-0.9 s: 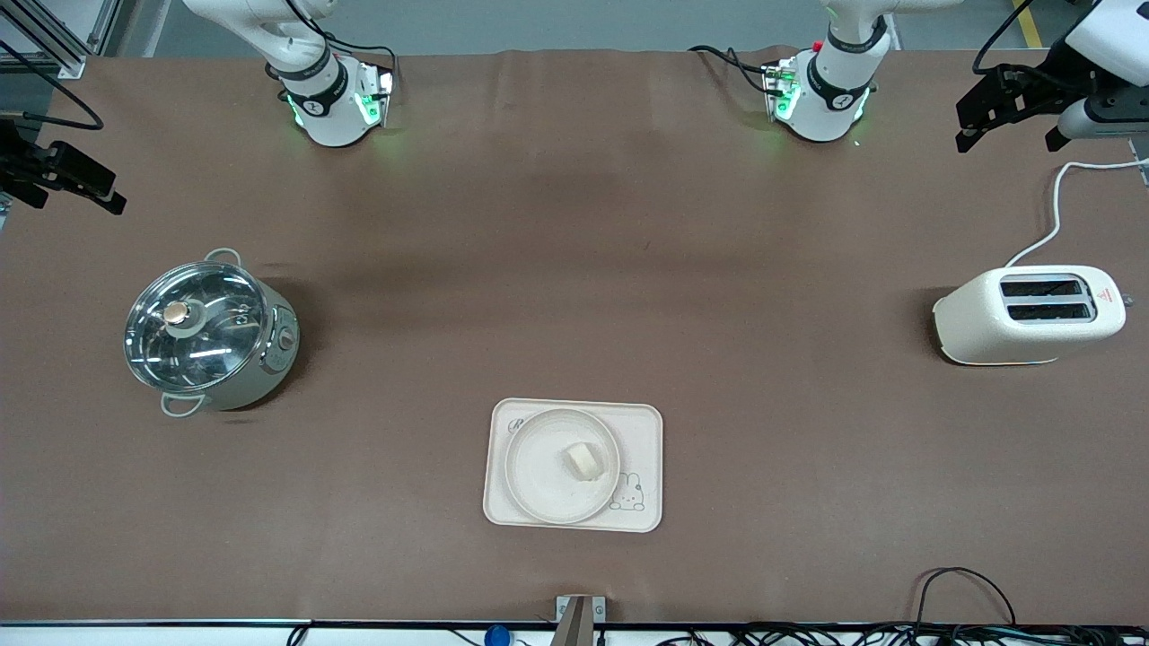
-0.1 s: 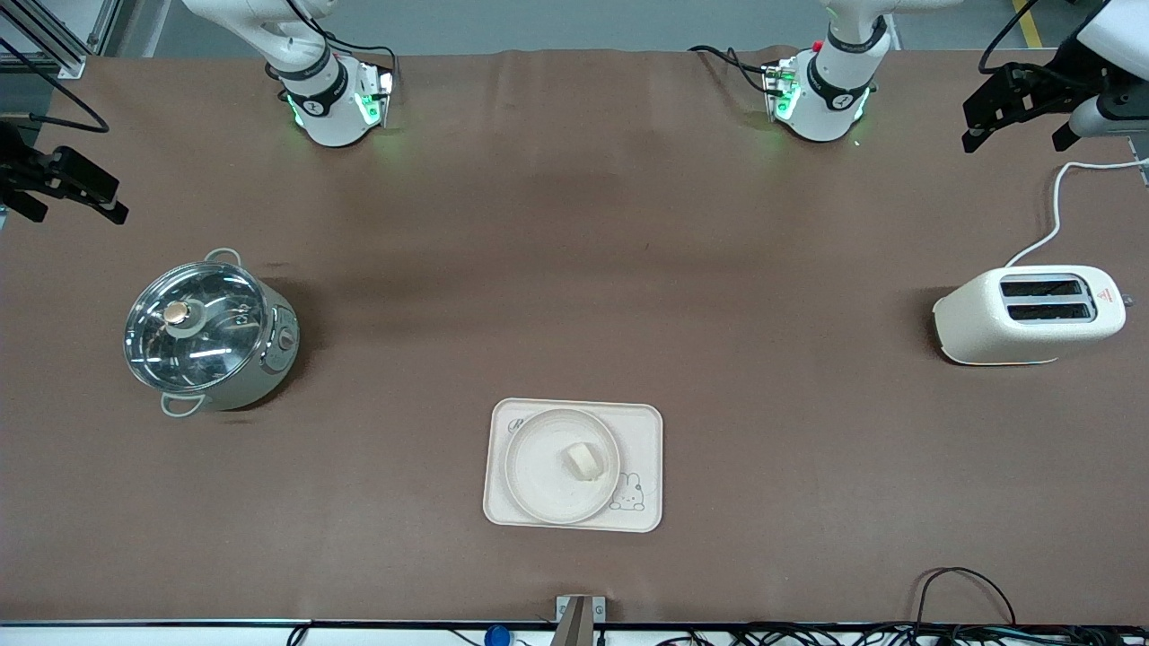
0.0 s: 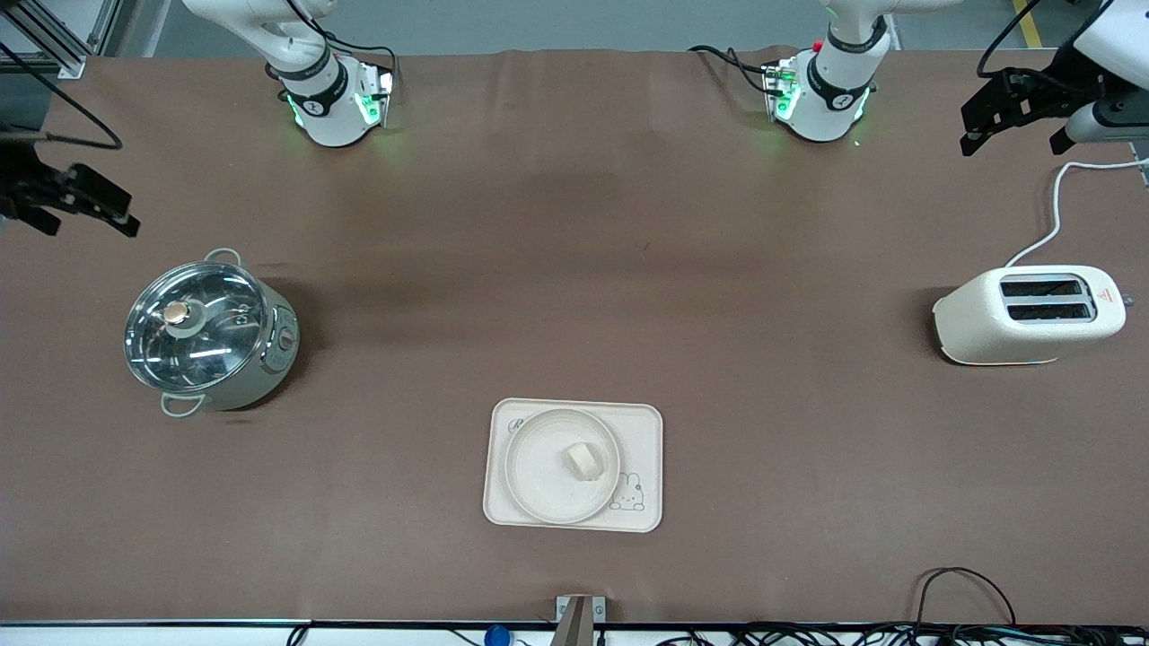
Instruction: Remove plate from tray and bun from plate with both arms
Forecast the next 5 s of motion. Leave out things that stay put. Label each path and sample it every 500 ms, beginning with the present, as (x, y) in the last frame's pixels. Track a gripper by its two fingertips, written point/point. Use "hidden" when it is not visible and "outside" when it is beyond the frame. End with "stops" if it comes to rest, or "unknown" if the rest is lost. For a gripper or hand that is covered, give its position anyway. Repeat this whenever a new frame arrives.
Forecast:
round white plate: (562, 465) (562, 465) (562, 465) (562, 465) (562, 465) (562, 465) (567, 465) (592, 447) (586, 373) (589, 330) (589, 330)
small white bun: (583, 461) (583, 461) (583, 461) (583, 461) (583, 461) (584, 461) (589, 461) (615, 445) (607, 371) (607, 328) (609, 325)
robot's left gripper: (967, 149)/(1050, 148) (963, 154)/(1045, 153) (961, 157)/(1043, 155) (960, 157)/(1041, 156) (960, 157)/(1041, 156) (961, 157)/(1042, 156) (961, 157)/(1042, 156) (958, 156)/(1038, 155) (954, 156)/(1035, 156) (947, 160)/(1026, 160) (907, 184)/(983, 187)
robot's right gripper: (63, 231)/(136, 233) (229, 330)/(286, 331) (363, 394)/(409, 400) (447, 447)/(488, 455) (483, 453)/(513, 459) (500, 452)/(521, 456) (514, 456)/(515, 456) (537, 439)/(539, 440) (530, 365)/(532, 365) (537, 326)/(538, 326) (524, 327)/(544, 328)

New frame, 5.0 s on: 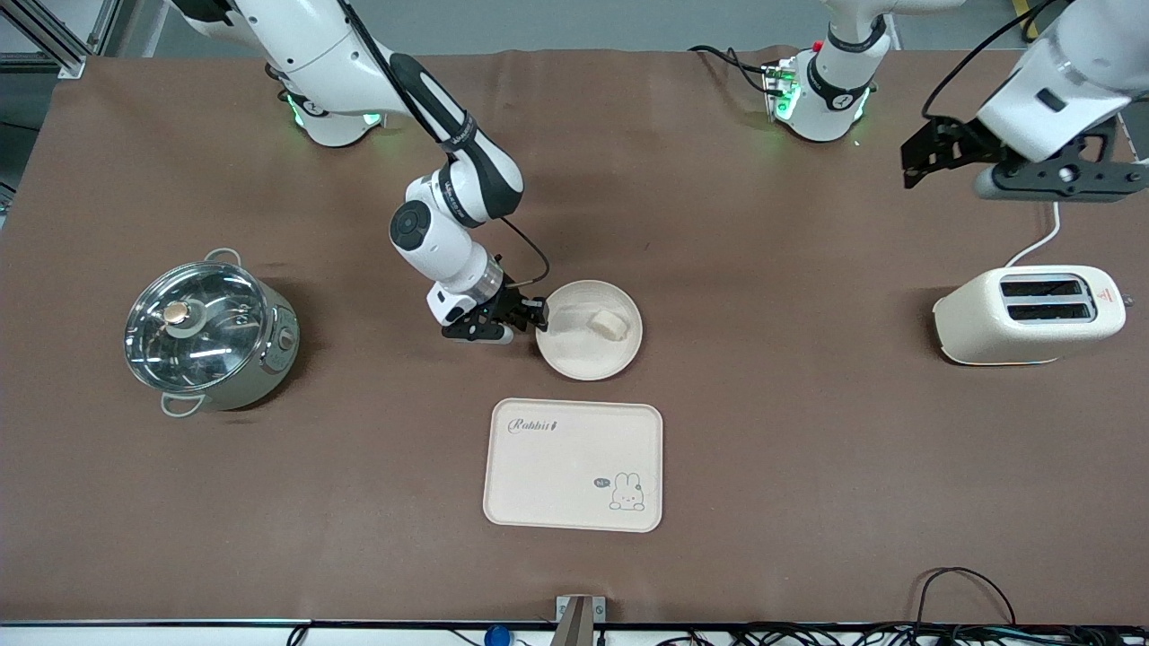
small white bun: (609, 325) (609, 325) (609, 325) (609, 325) hidden hidden hidden hidden hidden (824, 384) (824, 384)
robot's left gripper: (910, 181)/(987, 184) (772, 236)/(838, 231) (636, 307)/(686, 289) (601, 330)/(641, 306) (591, 327)/(625, 304) (590, 333)/(615, 315) (599, 335)/(605, 331) (712, 359)/(719, 353) (800, 378)/(808, 371) (814, 392)/(838, 374) (822, 393)/(869, 367)
robot's right gripper: (525, 327)/(544, 327) (514, 351)/(553, 354) (341, 403)/(391, 401) (176, 315)/(240, 315) (53, 209)/(132, 213) (35, 187)/(116, 192) (39, 205)/(119, 209) (47, 205)/(127, 209) (55, 206)/(136, 209) (74, 205)/(154, 206) (89, 207)/(168, 206)

